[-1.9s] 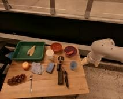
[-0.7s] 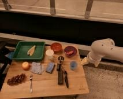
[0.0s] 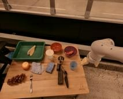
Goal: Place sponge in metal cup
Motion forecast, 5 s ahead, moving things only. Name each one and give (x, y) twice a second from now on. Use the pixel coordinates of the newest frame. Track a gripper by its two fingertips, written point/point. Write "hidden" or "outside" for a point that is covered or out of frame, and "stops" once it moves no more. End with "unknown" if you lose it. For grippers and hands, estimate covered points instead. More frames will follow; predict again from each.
robot's right gripper: (83, 64)/(96, 65) (75, 61)/(88, 61) (65, 58)/(78, 58) (65, 59)/(77, 59) (55, 61)/(68, 60) (46, 62)/(58, 61) (45, 62)/(58, 62) (41, 63)/(54, 62) (43, 65)/(55, 64) (44, 65)/(55, 64) (46, 66)/(57, 65)

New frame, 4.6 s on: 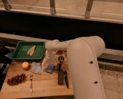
blue sponge: (50, 68) (50, 68) (50, 68) (51, 68) (50, 65) (52, 60) (56, 55) (58, 53) (60, 55) (61, 55) (61, 56)
robot's right gripper: (44, 65)/(55, 65) (46, 66)/(57, 65) (49, 66)/(55, 66) (50, 66)/(54, 66) (50, 63)/(53, 63) (52, 57)/(55, 57) (58, 51)/(61, 51) (58, 51)/(62, 51) (61, 52)/(64, 53) (62, 52)/(65, 53) (59, 52)/(67, 55)

